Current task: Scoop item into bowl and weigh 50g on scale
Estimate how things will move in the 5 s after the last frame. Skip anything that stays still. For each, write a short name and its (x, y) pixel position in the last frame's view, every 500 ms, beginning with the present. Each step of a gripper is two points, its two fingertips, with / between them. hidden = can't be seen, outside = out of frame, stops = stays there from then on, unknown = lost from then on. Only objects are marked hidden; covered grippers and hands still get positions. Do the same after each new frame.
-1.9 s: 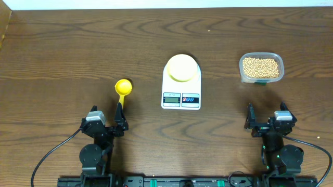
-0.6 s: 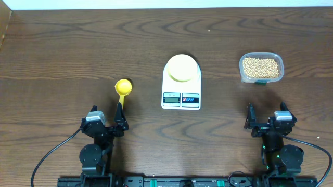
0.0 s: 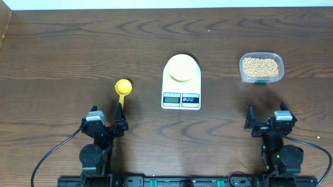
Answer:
robot's left gripper: (97, 106)/(120, 104) (97, 106)/(120, 104) (97, 106)/(120, 104) (97, 106)/(119, 104) (97, 106)/(120, 104) (97, 106)/(119, 104) (97, 106)/(119, 104) (89, 103)/(113, 101) (82, 89)/(109, 86) (76, 67)/(103, 62) (75, 54)/(100, 49)

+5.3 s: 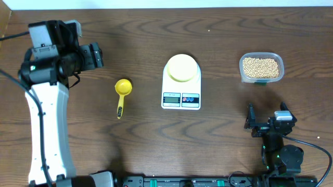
robot's left gripper: (77, 56)/(101, 52) (85, 65)/(107, 62) (91, 71)/(111, 68) (93, 74)/(113, 73) (96, 75)/(116, 76) (100, 79)/(119, 80) (102, 82)/(121, 83) (106, 81)/(123, 83) (106, 81)/(124, 83) stops

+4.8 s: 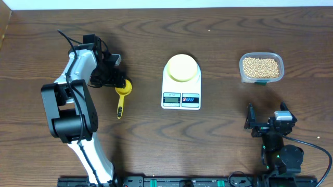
yellow measuring scoop: (123, 94) (123, 94) (123, 94) (123, 94) (123, 94) (123, 94) (123, 92) (121, 92) (120, 94) (120, 82) (119, 68)
robot's left gripper: (107, 83)/(125, 86) (107, 83)/(125, 85) (108, 84)/(125, 86) (108, 84)/(125, 86) (107, 84)/(125, 86) (104, 85)/(122, 88) (108, 86)/(118, 88) (113, 87)/(115, 87) (114, 88)/(114, 89) (106, 72)/(107, 72) (105, 67)/(106, 66)

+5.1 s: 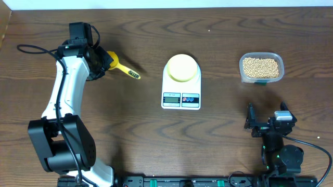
yellow measuring scoop: (119, 65) (118, 49) (118, 35) (117, 33) stops
robot's left gripper: (105, 66)/(106, 66) (107, 47)/(107, 46) (106, 38)/(107, 37) stops
robot's right gripper: (250, 104)/(280, 103) (250, 104)/(280, 103) (250, 104)/(280, 103) (250, 104)/(280, 103) (250, 104)/(280, 103) (251, 103)/(281, 102) (257, 99)/(288, 99) (264, 95)/(298, 96) (263, 82)/(296, 82) (249, 66)/(280, 62) (243, 54)/(267, 48)

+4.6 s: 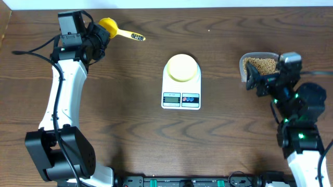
robot's right gripper: (246, 62)/(276, 56) (242, 51)/(264, 45) (236, 50)/(251, 44) (234, 52)/(248, 45) (235, 50)/(248, 44) (237, 47)/(250, 43) (231, 44)/(243, 41) (221, 43)/(228, 40) (208, 38)/(215, 33) (204, 37)/(211, 31) (203, 35)/(210, 30)

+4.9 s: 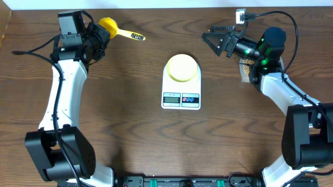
yellow measuring scoop: (117, 30) (117, 30) (118, 30) (118, 30) (118, 30) (118, 30) (120, 30) (129, 28) (134, 27) (139, 28) (139, 28)
robot's left gripper: (106, 35)/(107, 34) (107, 35)/(108, 34) (108, 35)/(108, 34) (108, 35)/(108, 34) (108, 35)/(108, 34) (108, 35)/(108, 34) (108, 35)/(108, 34) (121, 35)/(122, 34) (127, 36)/(127, 35) (132, 37)/(132, 36) (132, 37)/(133, 36)
robot's right gripper: (203, 36)/(210, 30) (203, 35)/(210, 29) (203, 37)/(210, 29) (198, 33)/(207, 27) (196, 24)/(207, 23) (192, 20)/(202, 20) (176, 23)/(182, 23) (166, 27)/(171, 26) (163, 25)/(168, 23) (154, 26)/(159, 23) (152, 25)/(156, 23)

